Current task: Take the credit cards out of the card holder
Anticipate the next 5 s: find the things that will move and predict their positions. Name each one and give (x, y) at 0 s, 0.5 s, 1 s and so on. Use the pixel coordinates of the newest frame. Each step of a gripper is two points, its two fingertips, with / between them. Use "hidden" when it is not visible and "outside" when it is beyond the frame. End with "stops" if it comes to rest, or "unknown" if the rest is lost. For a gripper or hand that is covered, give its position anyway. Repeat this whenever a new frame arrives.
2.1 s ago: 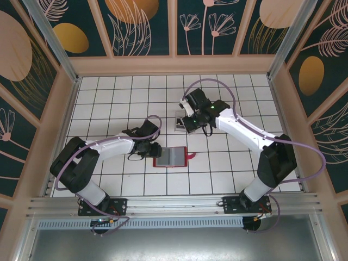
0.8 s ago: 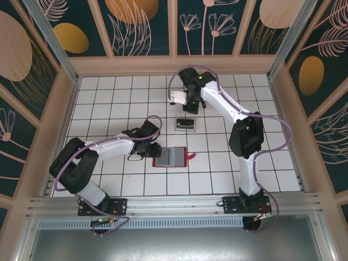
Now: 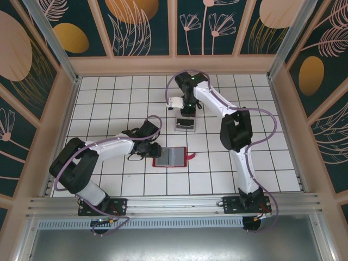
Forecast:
black credit card: (187, 114) (186, 117) (185, 121) (185, 122) (185, 122) (185, 122) (185, 122) hidden hidden (185, 122) (185, 122)
robot's left gripper: (152, 153)/(158, 154) (152, 153)/(158, 154) (152, 153)/(158, 154) (152, 153)/(158, 154) (151, 153)/(157, 153) (150, 150)/(156, 150) (150, 144)/(157, 144) (140, 135)/(147, 134) (124, 132)/(132, 131) (119, 130)/(128, 130) (119, 130)/(128, 130)
robot's right gripper: (186, 115)/(186, 115) (185, 119)/(185, 116) (185, 117)/(186, 114) (185, 111)/(186, 108) (184, 105)/(185, 101) (184, 107)/(185, 106) (176, 116)/(176, 116) (167, 129)/(168, 129) (159, 146)/(160, 146) (152, 152)/(155, 152) (153, 154)/(157, 154)

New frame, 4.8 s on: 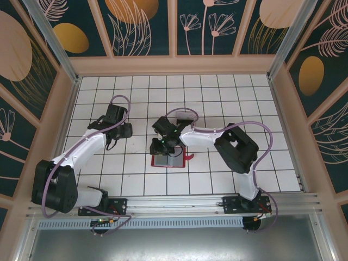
robot's left gripper: (119, 130)/(128, 130) (119, 130)/(128, 130) (120, 130)/(128, 130) (120, 131)/(129, 131) (121, 131)/(129, 131) (121, 132)/(129, 131) (123, 134)/(131, 134) (137, 138)/(144, 138) (152, 146)/(158, 146) (155, 156)/(160, 156) (154, 156)/(159, 156)
robot's right gripper: (153, 153)/(157, 154) (154, 154)/(158, 155) (157, 154)/(162, 154) (163, 154)/(169, 154) (165, 154)/(174, 153) (168, 153)/(179, 152) (173, 156)/(185, 154) (173, 151)/(188, 150) (168, 148)/(184, 149) (170, 146)/(177, 148) (167, 150)/(173, 152)

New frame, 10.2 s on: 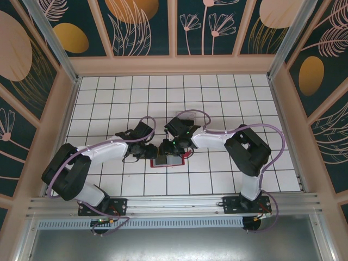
black credit card: (161, 156) (163, 156) (163, 156) (163, 156) (164, 156) (164, 156) (166, 155) (169, 151) (173, 148) (177, 136) (184, 124)
robot's right gripper: (161, 154)/(167, 154) (164, 154)/(169, 154) (163, 152)/(168, 152) (167, 154)/(171, 155) (167, 155)/(170, 156) (168, 155)/(170, 156) (170, 155)/(171, 155) (175, 152)/(175, 152) (177, 148)/(177, 148) (179, 135)/(179, 135) (185, 123)/(185, 122)

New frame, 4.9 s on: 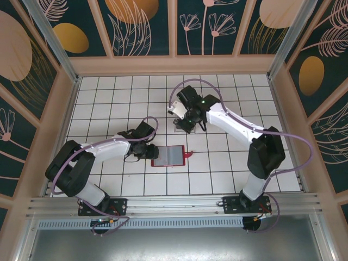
black credit card: (184, 126) (184, 118) (185, 120) (185, 121) (185, 122) hidden hidden hidden hidden (185, 122) (185, 122)
robot's left gripper: (149, 155)/(155, 155) (148, 155)/(154, 155) (147, 154)/(154, 154) (147, 153)/(154, 154) (147, 153)/(154, 154) (147, 153)/(154, 154) (148, 153)/(155, 153) (149, 152)/(156, 152) (142, 145)/(150, 145) (126, 138)/(136, 137) (120, 131)/(130, 131)
robot's right gripper: (183, 124)/(183, 124) (185, 115)/(185, 115) (186, 118)/(186, 117) (187, 120)/(187, 120) (186, 122)/(186, 120) (186, 117)/(187, 113) (183, 118)/(184, 115) (169, 129)/(170, 129) (165, 136)/(166, 136) (156, 147)/(159, 147) (148, 152)/(152, 152)

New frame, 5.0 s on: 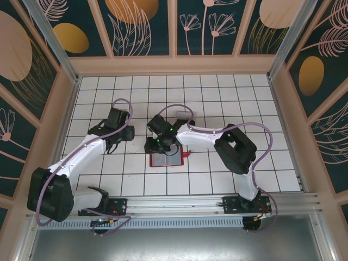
robot's left gripper: (120, 131)/(130, 131) (120, 131)/(130, 131) (120, 132)/(130, 132) (122, 133)/(133, 133) (124, 134)/(134, 134) (133, 139)/(142, 140) (148, 146)/(156, 146) (149, 155)/(156, 155) stops
robot's right gripper: (148, 152)/(153, 152) (149, 155)/(155, 155) (152, 156)/(158, 156) (158, 156)/(166, 155) (164, 154)/(174, 152) (170, 154)/(179, 152) (181, 152)/(191, 150) (171, 148)/(178, 149) (162, 150)/(168, 151) stops

